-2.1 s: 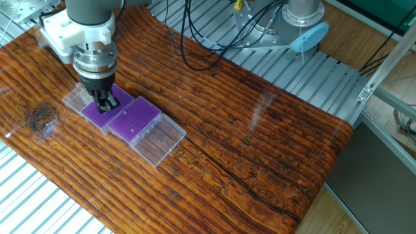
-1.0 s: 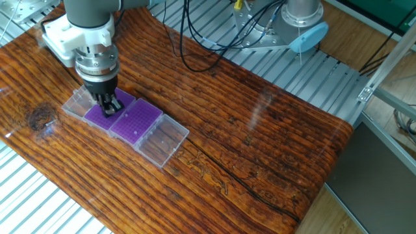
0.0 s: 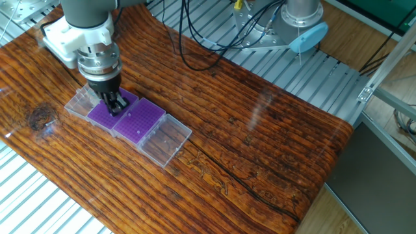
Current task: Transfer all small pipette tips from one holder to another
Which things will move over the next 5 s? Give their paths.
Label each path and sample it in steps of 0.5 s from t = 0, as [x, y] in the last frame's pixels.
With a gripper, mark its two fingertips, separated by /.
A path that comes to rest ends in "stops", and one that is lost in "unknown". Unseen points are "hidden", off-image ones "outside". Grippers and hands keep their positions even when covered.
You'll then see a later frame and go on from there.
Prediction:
gripper: [116, 115]/[112, 111] [119, 113]/[115, 109] [126, 120]/[121, 115] [132, 127]/[127, 121] [136, 130]/[131, 124] [138, 133]/[133, 127] [140, 135]/[135, 129] [141, 135]/[137, 129] [141, 134]/[138, 129] [139, 130]/[139, 129] [138, 128]/[137, 128]

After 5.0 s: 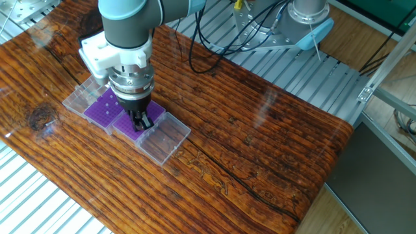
small clear pipette tip: [136, 130] [135, 128] [133, 126] [128, 122] [123, 118] [135, 119] [235, 153] [275, 167] stops
gripper: [138, 128]/[137, 128] [136, 126]/[135, 125] [133, 123]/[133, 123] [129, 119]/[129, 119] [123, 114]/[123, 114] [112, 108]/[112, 108] [106, 105]/[105, 105] [117, 108]/[115, 104] [138, 110]/[128, 104] [143, 103]/[132, 99] [139, 102]/[127, 100]

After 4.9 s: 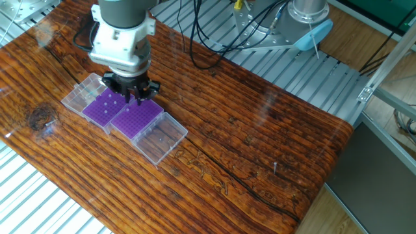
gripper: [140, 102]/[128, 99] [135, 104]/[123, 103] [131, 111]/[117, 111] [129, 115]/[116, 116] [131, 117]/[118, 119] [136, 115]/[122, 117] [139, 113]/[124, 116] [140, 110]/[126, 112] [138, 108]/[125, 110] stops

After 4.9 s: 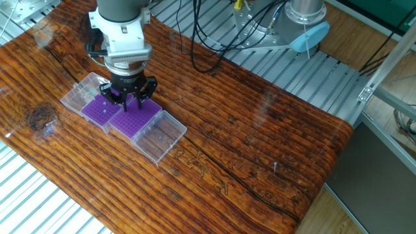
gripper: [139, 106]/[125, 108] [141, 105]/[128, 107] [139, 104]/[125, 107] [137, 105]/[123, 108] [137, 107]/[123, 110] [135, 110]/[122, 112] [134, 111]/[121, 113] [134, 111]/[121, 114] [133, 111]/[121, 114] [131, 112]/[122, 113] [129, 113]/[124, 114]

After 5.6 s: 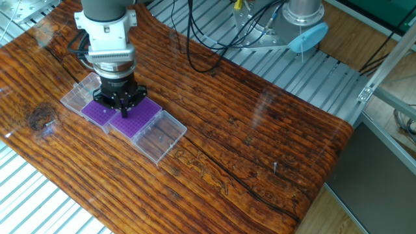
gripper: [126, 115]/[126, 115] [131, 109]/[116, 110] [131, 105]/[117, 107] [133, 105]/[120, 106] [132, 107]/[121, 108] [132, 109]/[121, 110] [131, 110]/[122, 110] [130, 110]/[124, 111] [126, 111]/[125, 111] [123, 112]/[123, 112] [122, 110]/[121, 110]

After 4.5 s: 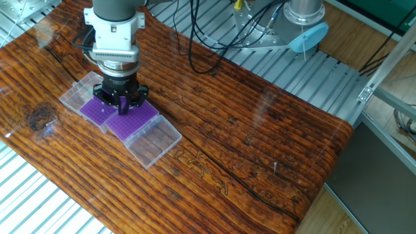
small clear pipette tip: [123, 110] [120, 110] [118, 109] [114, 108] [109, 107] [105, 103] [102, 103] [101, 104] [101, 106] [105, 107] [106, 108]
gripper: [124, 112]/[123, 112] [122, 110]/[122, 110] [120, 110]/[119, 110] [116, 108]/[115, 108] [112, 105]/[111, 105] [108, 101]/[108, 101] [105, 99]/[104, 99] [103, 102]/[103, 102] [104, 105]/[103, 104] [105, 107]/[105, 107] [115, 106]/[106, 104]

